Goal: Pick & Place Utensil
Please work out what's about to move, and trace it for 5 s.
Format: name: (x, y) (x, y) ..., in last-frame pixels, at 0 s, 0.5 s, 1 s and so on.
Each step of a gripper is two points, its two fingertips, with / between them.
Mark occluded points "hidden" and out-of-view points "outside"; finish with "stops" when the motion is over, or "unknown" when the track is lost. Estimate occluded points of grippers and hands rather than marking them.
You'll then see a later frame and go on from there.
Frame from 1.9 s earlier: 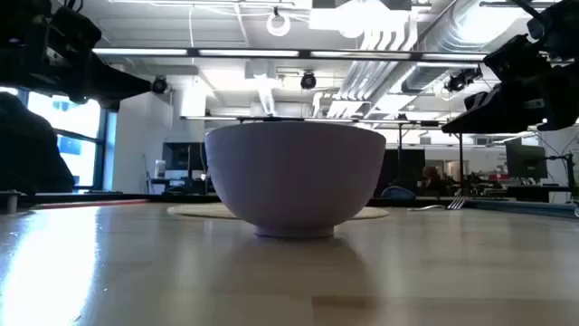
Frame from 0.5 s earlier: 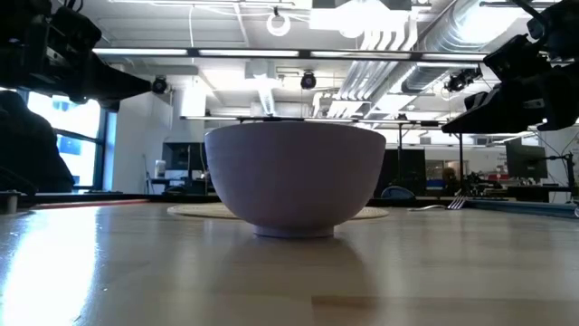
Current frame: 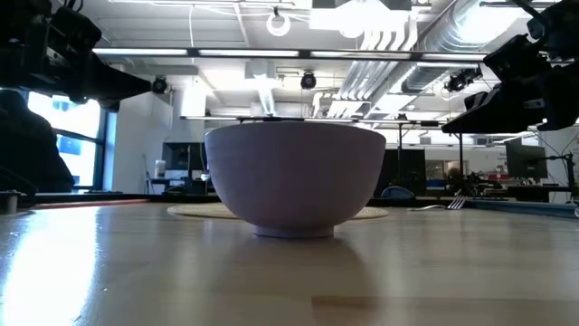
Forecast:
purple bowl: (295, 177) (295, 177) (295, 177) (295, 177) (295, 177) (295, 177) (295, 177) (295, 177) (295, 177) (293, 177) (296, 121)
robot's right gripper: (442, 129)/(442, 129) (442, 129)/(442, 129) (436, 99)/(436, 99) (432, 44)/(432, 44) (424, 34)/(419, 40) (373, 6)/(352, 30) (316, 53)/(273, 85) (325, 171)/(289, 167) (317, 167)/(299, 166) (319, 168)/(315, 168) (308, 105)/(307, 106)

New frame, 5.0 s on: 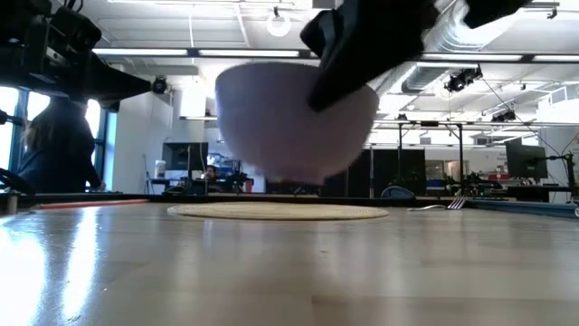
purple bowl: (296, 121) (294, 136) (290, 155) (284, 174) (282, 181) stops
robot's right gripper: (308, 105)/(307, 106) (271, 120)/(271, 120) (273, 147)/(273, 147) (267, 159)/(267, 159) (268, 174)/(269, 173) (270, 178)/(271, 176) (262, 111)/(267, 112) (385, 102)/(370, 104) outside/(536, 187) outside outside

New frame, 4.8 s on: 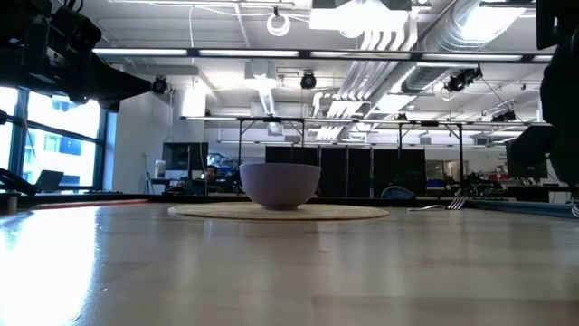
metal spoon: (577, 212) (575, 213) (573, 213) (548, 201) (488, 170) (429, 139) (321, 116) (259, 127) hidden hidden (255, 174)
robot's right gripper: outside outside outside outside outside (425, 149)/(421, 148) (264, 58)/(265, 59) (254, 130)/(255, 130) (258, 160)/(259, 160) (256, 164)/(259, 164) (256, 164)/(260, 164)

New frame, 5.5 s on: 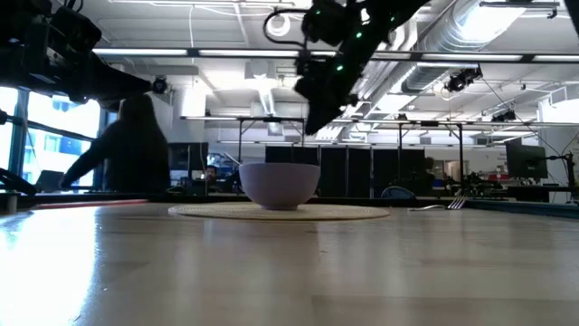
metal fork: (440, 206) (440, 206) (440, 206) (440, 206) (440, 203) (441, 201) (437, 201) (425, 204) (413, 206) stops
robot's right gripper: (307, 134)/(310, 133) (375, 172)/(381, 172) (389, 192)/(394, 191) (417, 196)/(418, 195) (412, 201)/(412, 201) (411, 207)/(411, 207) (411, 211)/(411, 211) (425, 218)/(425, 218) (412, 186)/(412, 186) (411, 197)/(411, 197) (420, 211)/(420, 211)

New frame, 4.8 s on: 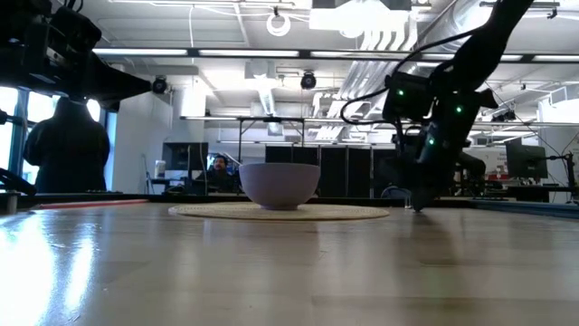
metal fork: (413, 206) (411, 206) (411, 206) (411, 206) (411, 206) (425, 209) (436, 211) (436, 211) (436, 211) (432, 211) (431, 209)
robot's right gripper: (417, 210)/(417, 210) (427, 215)/(427, 215) (414, 197)/(414, 197) (418, 207)/(419, 207) (420, 212)/(420, 211) (456, 212)/(456, 212) (438, 188)/(442, 188) (427, 203)/(438, 202) (426, 214)/(437, 212) (422, 221)/(429, 221) (425, 216)/(427, 216)

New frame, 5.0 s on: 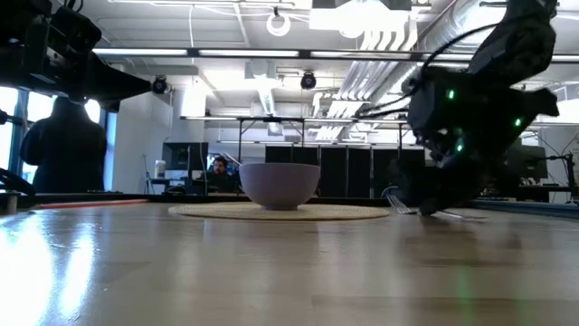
metal fork: (431, 209) (364, 129) (303, 148) (306, 161) (306, 171) stops
robot's right gripper: (425, 216)/(427, 216) (353, 134)/(354, 135) (306, 145)/(307, 145) (304, 175)/(305, 175) (298, 175)/(302, 176) (285, 127)/(296, 129) (270, 45)/(282, 63) outside outside stops

